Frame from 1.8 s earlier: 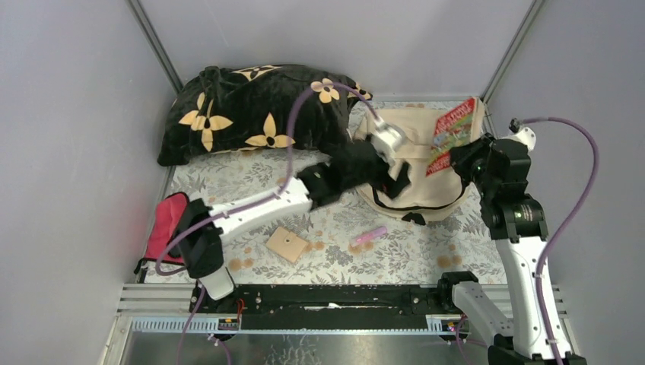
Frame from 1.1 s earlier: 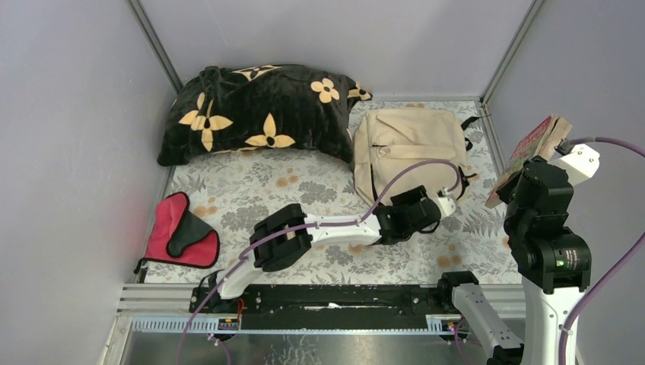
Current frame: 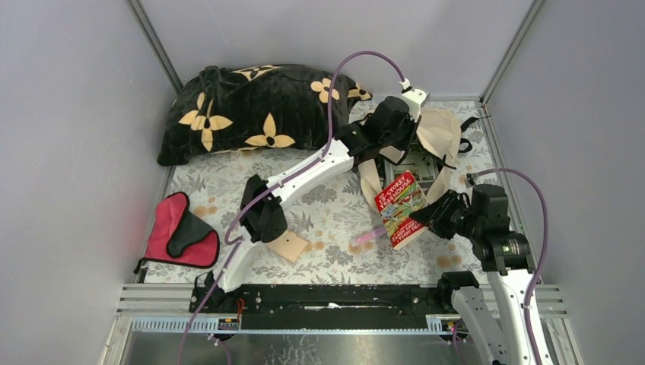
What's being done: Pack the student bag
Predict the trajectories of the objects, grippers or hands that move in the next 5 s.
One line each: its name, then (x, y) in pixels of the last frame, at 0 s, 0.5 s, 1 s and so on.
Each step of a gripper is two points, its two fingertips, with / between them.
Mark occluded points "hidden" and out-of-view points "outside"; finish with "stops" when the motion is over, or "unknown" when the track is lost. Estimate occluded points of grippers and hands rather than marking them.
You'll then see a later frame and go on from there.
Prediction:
red illustrated book: (403, 209) (402, 193) (401, 177) (404, 160) (406, 159) (405, 165) hidden hidden hidden hidden hidden
robot's left gripper: (414, 136)/(414, 136) (413, 140)/(413, 140) (410, 142)/(410, 142) (412, 150)/(412, 150) (413, 151)/(413, 151) (414, 152)/(414, 152) (400, 178)/(410, 187) (362, 135)/(380, 143) (320, 175)/(334, 175) (325, 154)/(337, 154) (330, 150)/(341, 150)
robot's right gripper: (412, 214)/(414, 217) (402, 193)/(403, 197) (410, 183)/(412, 187) (415, 161)/(416, 165) (416, 147)/(423, 171) (417, 167)/(428, 190) (434, 169)/(452, 189) (417, 150)/(433, 161) (387, 173)/(395, 176) (394, 172)/(402, 176) (396, 173)/(404, 176)

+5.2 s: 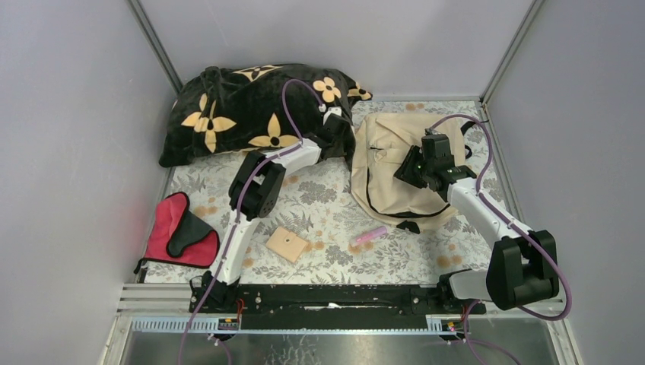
orange pen: hidden (345, 167) hidden hidden hidden hidden hidden (334, 190) (330, 186) (336, 192) (338, 194)
robot's left gripper: (332, 150)/(339, 149) (330, 167)/(336, 167) (325, 174)/(342, 180) (331, 177)/(347, 185) (337, 178)/(353, 187) (347, 177)/(352, 180) (348, 181)/(348, 181) (323, 209)/(323, 209) (322, 205)/(322, 205) (333, 206)/(333, 206) (334, 206)/(334, 206)
robot's right gripper: (396, 174)/(403, 177) (396, 174)/(403, 177) (396, 173)/(403, 176) (396, 174)/(404, 177) (396, 174)/(404, 177) (396, 174)/(404, 178) (396, 174)/(404, 178) (393, 144)/(410, 152) (363, 168)/(378, 177) (345, 177)/(356, 185) (341, 177)/(346, 181)

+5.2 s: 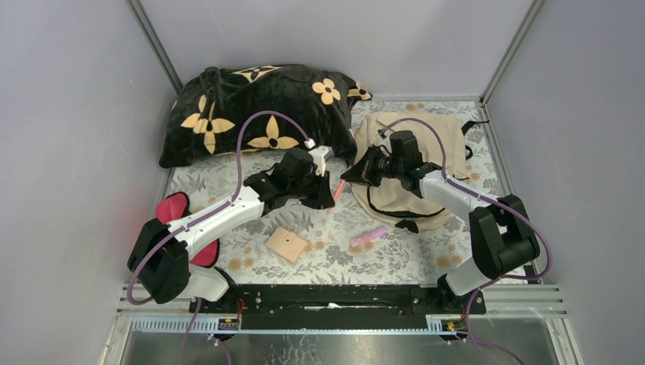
orange pen: (338, 195) (408, 156) (420, 159) (429, 164) (441, 173) (438, 170) (432, 165) (424, 162) (417, 162) (416, 164) (408, 162)
robot's left gripper: (332, 205)/(337, 207) (361, 147)/(377, 151) (392, 151)/(403, 155) (390, 166)/(408, 174) (388, 157)/(406, 170) (384, 156)/(402, 171) (384, 158)/(402, 173) (380, 157)/(400, 172) (380, 150)/(384, 152) stops
robot's right gripper: (343, 177)/(343, 177) (424, 140)/(424, 140) (447, 148)/(448, 148) (451, 155)/(452, 156) (463, 171)/(463, 171) (463, 168)/(463, 168) (456, 166)/(456, 166) (427, 161)/(427, 161) (432, 160)/(432, 160) (427, 167)/(427, 167) (413, 144)/(418, 164)

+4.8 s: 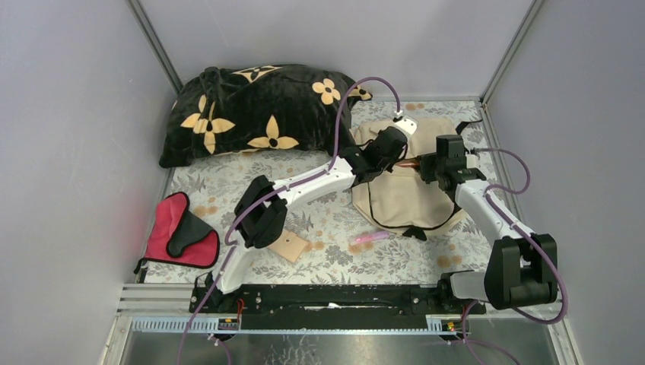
pink highlighter: (371, 237) (371, 237) (371, 237) (371, 237) (371, 237) (371, 237) (371, 237) (358, 228) (344, 220) (341, 219) (343, 215)
robot's left gripper: (385, 153)/(387, 153) (382, 151)/(384, 152) (374, 158)/(375, 159) (324, 177)/(331, 179) (275, 173)/(295, 171) (277, 181)/(296, 178) (279, 186)/(298, 183) (280, 185)/(299, 182) (281, 183)/(299, 180) (281, 183)/(300, 180) (294, 183)/(312, 183)
robot's right gripper: (418, 158)/(419, 165) (410, 139)/(418, 161) (399, 137)/(411, 156) (383, 159)/(404, 165) (366, 225)/(390, 223) (363, 231)/(388, 236) (357, 242)/(385, 246) (343, 230)/(371, 230) (324, 223)/(349, 217) (337, 223)/(344, 221) (341, 223)/(346, 222)

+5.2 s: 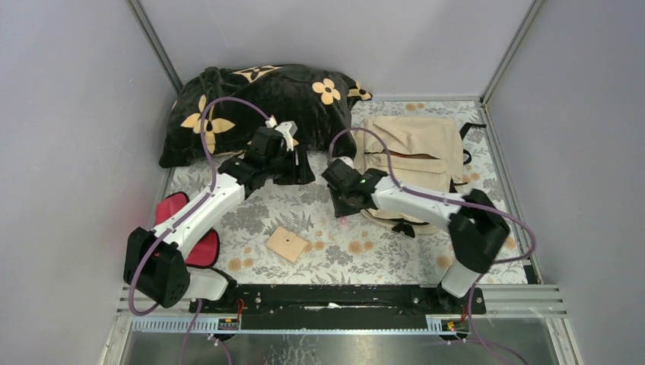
pink highlighter: (343, 213) (383, 179) (399, 168) (413, 171) (423, 179) (422, 182) (421, 184) (416, 183) (410, 180) (404, 176) (406, 165)
robot's left gripper: (299, 179)/(316, 179) (306, 178)/(323, 179) (312, 176)/(329, 177) (367, 146)/(387, 156) (372, 146)/(387, 155) (382, 148)/(382, 148) (376, 142)/(391, 149) (389, 140)/(389, 140) (385, 149)/(385, 149) (394, 156)/(394, 156) (393, 157)/(393, 157)
robot's right gripper: (338, 214)/(344, 212) (381, 172)/(386, 175) (401, 155)/(404, 160) (415, 165)/(417, 170) (427, 178)/(430, 183) (421, 178)/(425, 183) (420, 179)/(424, 184) (417, 178)/(421, 183) (408, 182)/(411, 186) (400, 175)/(403, 179) (406, 157)/(408, 162)

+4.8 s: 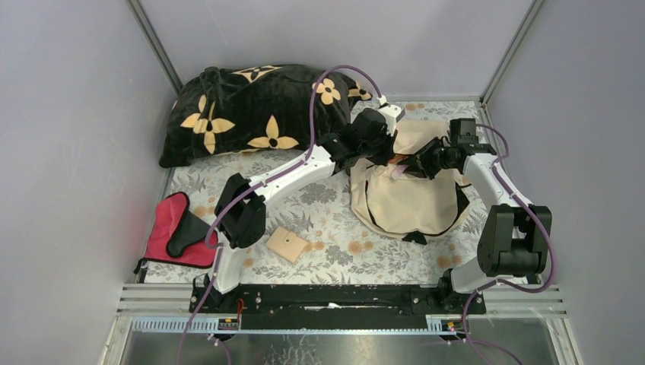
robot's left gripper: (394, 156)/(394, 156) (394, 156)/(394, 156) (394, 156)/(394, 156) (396, 158)/(396, 158) (396, 159)/(396, 159) (396, 160)/(396, 160) (381, 161)/(399, 170) (298, 204)/(323, 209) (263, 242)/(281, 233) (276, 242)/(284, 237) (280, 238)/(288, 233)
robot's right gripper: (400, 164)/(403, 169) (406, 142)/(413, 164) (408, 144)/(412, 155) (409, 154)/(409, 155) (417, 160)/(418, 162) (399, 157)/(400, 157) (404, 156)/(406, 159) (407, 169)/(423, 177) (311, 220)/(326, 214) (306, 246)/(315, 244) (309, 247)/(313, 247)

